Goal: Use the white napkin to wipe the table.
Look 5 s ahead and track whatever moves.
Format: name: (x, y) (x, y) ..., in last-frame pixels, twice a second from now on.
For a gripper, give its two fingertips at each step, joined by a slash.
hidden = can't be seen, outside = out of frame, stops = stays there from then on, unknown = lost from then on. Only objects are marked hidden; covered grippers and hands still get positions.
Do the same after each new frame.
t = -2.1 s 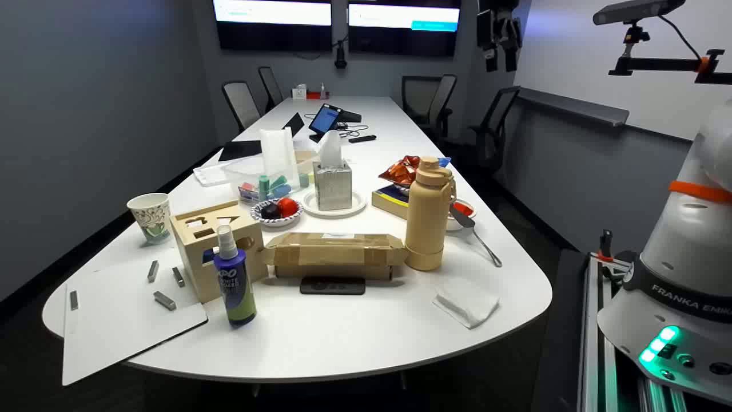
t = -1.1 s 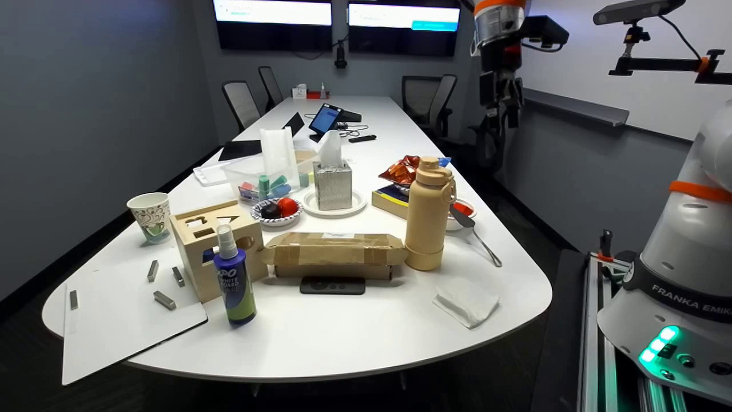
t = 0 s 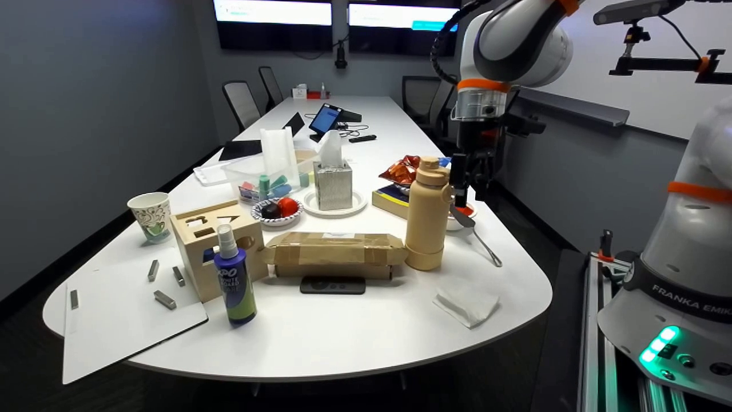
gripper: (479, 201)/(462, 208) (479, 216)/(461, 225) (475, 222)/(454, 230) (463, 227)/(439, 237) (459, 234)/(433, 244) (463, 236)/(437, 250) (469, 235)/(443, 253) (483, 240)/(459, 265) (488, 256)/(465, 288) (492, 280)/(467, 316) (483, 289)/(457, 321)

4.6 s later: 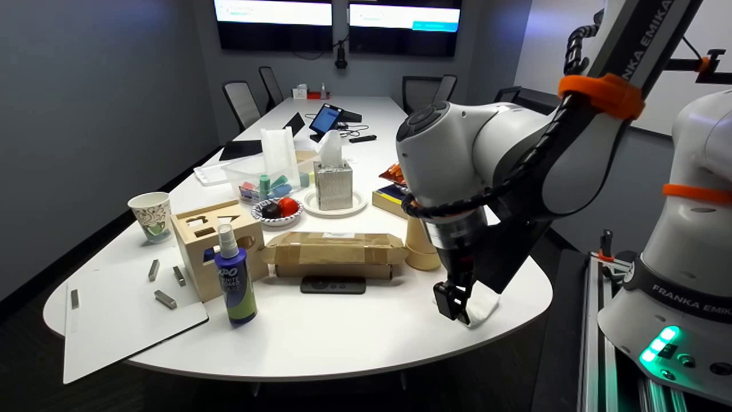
white napkin: (465, 302) (468, 299) (471, 297) (457, 305) (441, 315) (431, 320) (429, 322) (430, 325) (421, 324) (386, 325) (350, 330)
gripper: (491, 284)/(465, 319) (483, 288)/(456, 319) (477, 296)/(462, 311) (462, 305)/(462, 306) (447, 327)/(447, 327) (435, 337)/(435, 337) (434, 340)/(434, 340) (438, 347)/(438, 347) (432, 344)/(432, 344) (392, 334)/(392, 334) (356, 345)/(356, 345)

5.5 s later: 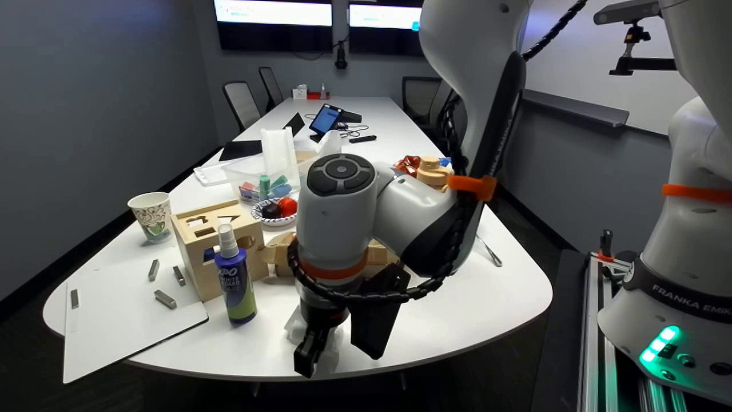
white napkin: (312, 338) (321, 343) (349, 338) (373, 327) (358, 326) (315, 329) (291, 335) (324, 330) (356, 325) (378, 322) (357, 323)
gripper: (320, 351)/(320, 351) (327, 359)/(327, 359) (357, 345)/(357, 346) (389, 334)/(389, 334) (365, 337)/(365, 337) (321, 338)/(321, 338) (294, 352)/(294, 352) (312, 370)/(311, 370) (358, 337)/(357, 337) (390, 334)/(390, 335) (358, 339)/(358, 339)

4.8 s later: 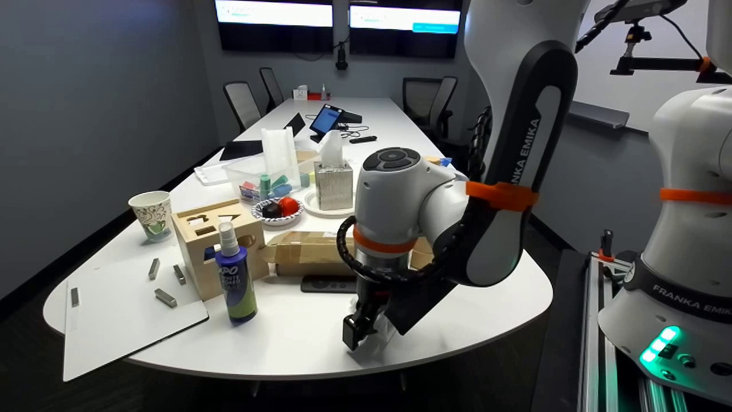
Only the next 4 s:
white napkin: (373, 320) (332, 327) (324, 332) (317, 337) (369, 325) (404, 311) hidden (477, 298) (476, 299)
gripper: (373, 338)/(373, 338) (334, 343)/(334, 343) (292, 371)/(292, 371) (318, 351)/(318, 351) (375, 337)/(375, 337) (417, 309)/(417, 310) (449, 281)/(449, 281) (468, 264)/(464, 266) (482, 257)/(453, 268)

